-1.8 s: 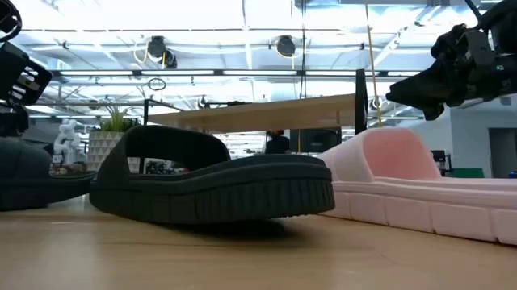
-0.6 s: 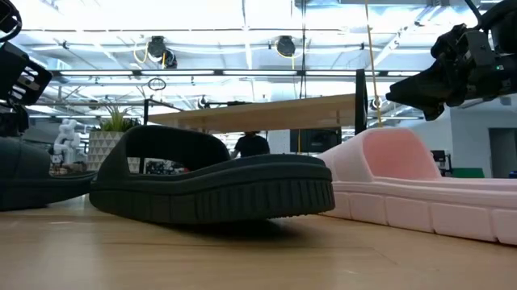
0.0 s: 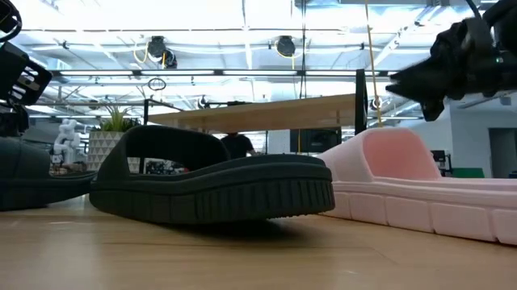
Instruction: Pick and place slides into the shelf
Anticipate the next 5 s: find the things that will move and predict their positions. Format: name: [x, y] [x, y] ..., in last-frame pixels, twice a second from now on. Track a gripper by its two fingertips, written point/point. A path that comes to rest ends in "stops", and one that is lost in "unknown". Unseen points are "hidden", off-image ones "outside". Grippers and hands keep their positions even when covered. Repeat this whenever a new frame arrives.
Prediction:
robot's left gripper: [15, 63]/outside [19, 43]/outside [43, 17]/outside outside outside outside outside outside outside outside outside
robot's right gripper: [393, 85]/[390, 93] [395, 33]/[393, 45] [411, 4]/[405, 18] outside outside outside outside outside outside outside outside

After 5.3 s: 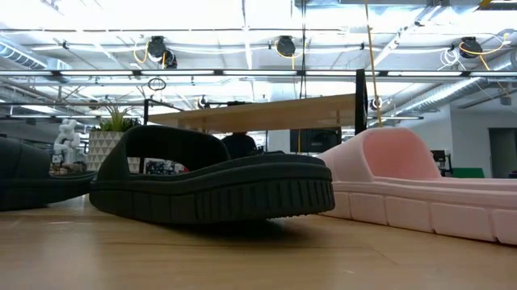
black slide sandal: [28, 177] [28, 177] [28, 177] [28, 177] [28, 177] [28, 177] [29, 175] [32, 170] [93, 102] [153, 34] [188, 51]
robot's left gripper: outside outside outside outside outside outside outside outside [67, 36]/[67, 36] [174, 7]/[174, 7] [218, 44]/[218, 44]

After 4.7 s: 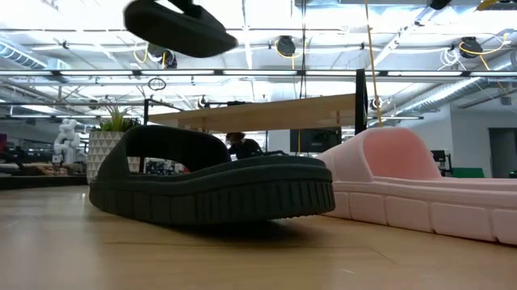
black slide sandal: [179, 26] [193, 68] [199, 97] [193, 103] [189, 103] stops
robot's left gripper: [199, 19]/[199, 19] [218, 64]/[218, 64] [212, 93]/[212, 93] [209, 96]/[209, 96] [207, 98]/[207, 98] [205, 100]/[204, 101] [206, 99]/[204, 104] [207, 95]/[203, 102] [201, 86]/[196, 96] [189, 42]/[185, 47] outside

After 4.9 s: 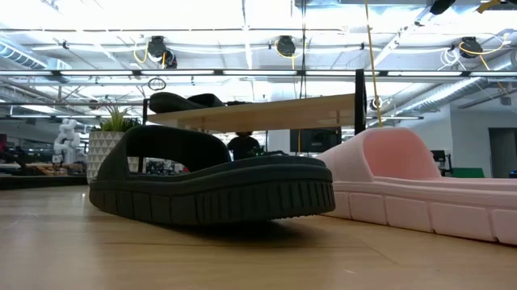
robot's left gripper: outside outside [121, 52]/[132, 9] [128, 103]/[141, 76] [143, 88]/[161, 48] outside outside [211, 10]/outside outside outside [226, 20]/[255, 5]

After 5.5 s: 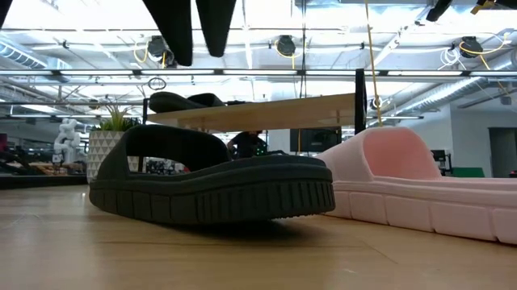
black slide sandal: [208, 180] [208, 180] [208, 180] [208, 180] [208, 180] [208, 180] [208, 179] [208, 178] [207, 173] [207, 167] [206, 167]
robot's left gripper: [186, 66]/[212, 59] [218, 62]/[243, 49] [185, 70]/[206, 61] [191, 77]/[211, 71] [184, 105]/[202, 103] [177, 111]/[194, 112] [146, 131]/[160, 137] [152, 131]/[165, 137] [152, 140]/[157, 143] [160, 140]/[164, 142] [166, 140]/[166, 140]

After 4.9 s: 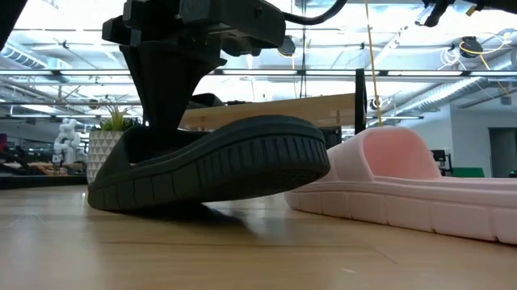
black slide sandal: [207, 164] [204, 176] [213, 160] [227, 87] [236, 52] [240, 27] [236, 22] [223, 34] [234, 44] [245, 54] [252, 60]
robot's left gripper: [164, 140]/[164, 141] [173, 141]/[173, 141] [175, 118]/[175, 118] [183, 84]/[183, 84] [207, 50]/[207, 50] [217, 10]/[217, 10] [226, 21]/[226, 21] [227, 28]/[227, 28] [259, 18]/[259, 18] [261, 38]/[261, 38] [254, 55]/[254, 55]

